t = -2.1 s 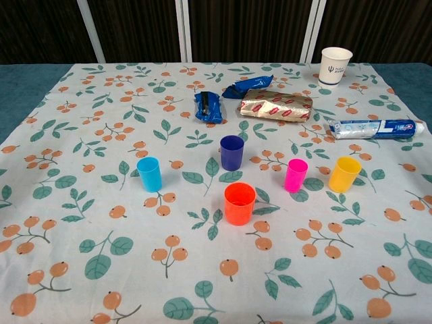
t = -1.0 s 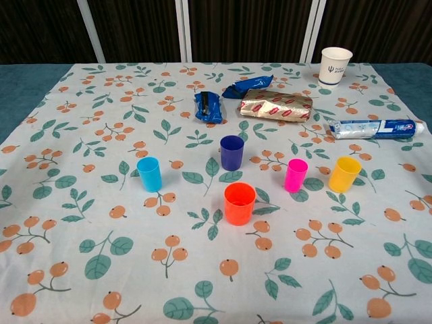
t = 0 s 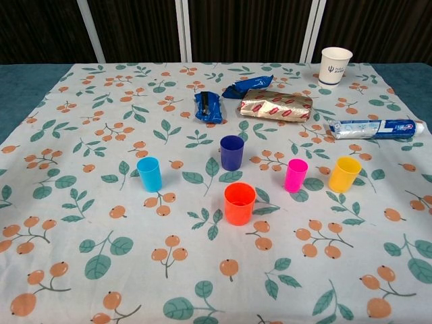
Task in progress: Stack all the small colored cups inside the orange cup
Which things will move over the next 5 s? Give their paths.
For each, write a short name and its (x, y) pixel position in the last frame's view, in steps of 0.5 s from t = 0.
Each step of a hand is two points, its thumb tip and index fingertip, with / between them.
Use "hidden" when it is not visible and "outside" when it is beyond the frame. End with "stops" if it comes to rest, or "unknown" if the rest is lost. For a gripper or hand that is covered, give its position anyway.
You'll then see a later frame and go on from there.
purple cup: (232, 153) (232, 153) (232, 153) (232, 153) (232, 153) (232, 153) (232, 153) (230, 153) (234, 145) (255, 158) (250, 171)
right robot hand: outside (382, 103)/(349, 56) (282, 125)/(256, 83) (245, 144)/(228, 107) (243, 152)/(231, 120) (238, 153)/(229, 127) (236, 156)/(229, 134) (232, 156)/(228, 136) (236, 148)/(231, 126) (262, 161)/(250, 136) (256, 176)/(245, 149)

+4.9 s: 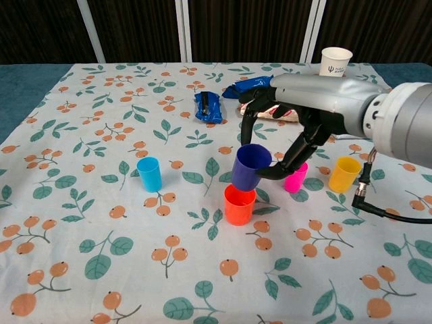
purple cup: (250, 167) (250, 184) (238, 200) stops
yellow cup: (344, 174) (344, 174) (344, 174) (344, 174) (344, 174) (345, 174) (348, 173) (349, 174) (351, 176) (347, 171) (313, 141)
right robot hand: (257, 173)/(245, 145) (256, 189)/(245, 163) (257, 205)/(230, 141) (295, 166)/(279, 130) (324, 171)/(312, 145) (333, 179)/(322, 155) (343, 175)/(334, 157) (348, 177)/(339, 161) (351, 182)/(342, 165) (348, 178)/(340, 159) (315, 149)/(302, 128)

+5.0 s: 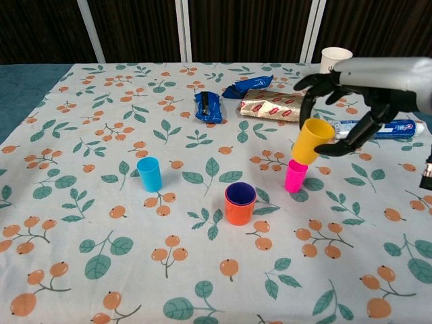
yellow cup: (313, 141) (250, 140) (248, 161) (248, 171) (250, 182) (240, 200) stops
left robot hand: outside outside outside outside outside outside outside (0, 122)/(44, 49) (78, 144)/(122, 88) (138, 165)/(167, 132) (136, 176)/(162, 144)
right robot hand: (315, 149)/(302, 128) (252, 149)/(239, 126) (249, 171)/(238, 146) (250, 180)/(239, 157) (252, 191)/(241, 167) (265, 188)/(236, 126) outside outside outside outside outside

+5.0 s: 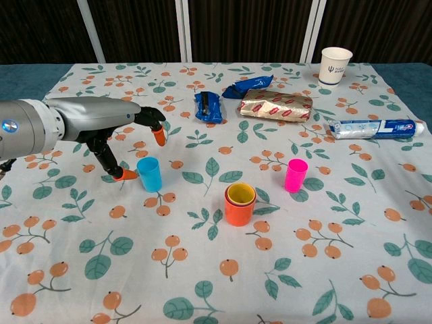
light blue cup: (150, 174) (150, 174) (150, 175) (152, 176) (153, 173) (207, 144) (249, 166) (247, 174) (242, 182) (240, 196) (240, 199)
left robot hand: (136, 176)/(162, 144) (138, 173)/(156, 155) (141, 173)/(156, 158) (144, 176)/(159, 161) (145, 173)/(159, 159) (198, 144)/(214, 126) (239, 166)/(258, 147) (239, 175)/(256, 157) (234, 184)/(251, 166) (192, 181)/(232, 123) (60, 136)/(81, 53)

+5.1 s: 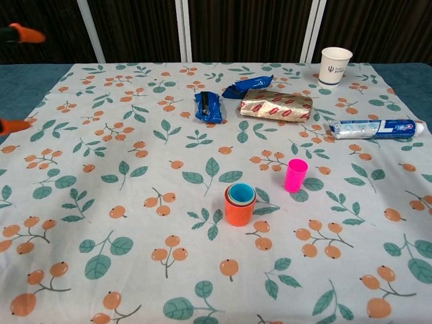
pink cup: (296, 176) (296, 176) (296, 176) (296, 176) (296, 176) (296, 176) (296, 176) (296, 176) (296, 174) (291, 165) (282, 164)
right robot hand: outside (384, 157)/(350, 102) (338, 161)/(309, 118) (314, 170)/(289, 132) (304, 178)/(284, 147) (305, 182)/(290, 158) (302, 183)/(289, 161) (299, 181)/(287, 163) (298, 179)/(288, 163) (293, 170)/(283, 153) (286, 170)/(273, 151)

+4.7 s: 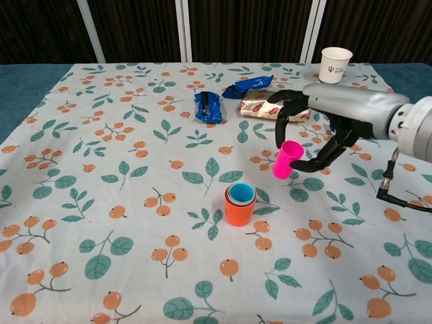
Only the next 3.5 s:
pink cup: (288, 159) (279, 167) (258, 168) (245, 173) (243, 186) (239, 198) stops
right robot hand: (291, 165)/(279, 147) (283, 173)/(268, 153) (262, 175)/(248, 155) (248, 180)/(235, 160) (252, 192)/(229, 153) (279, 174)/(242, 104) outside outside

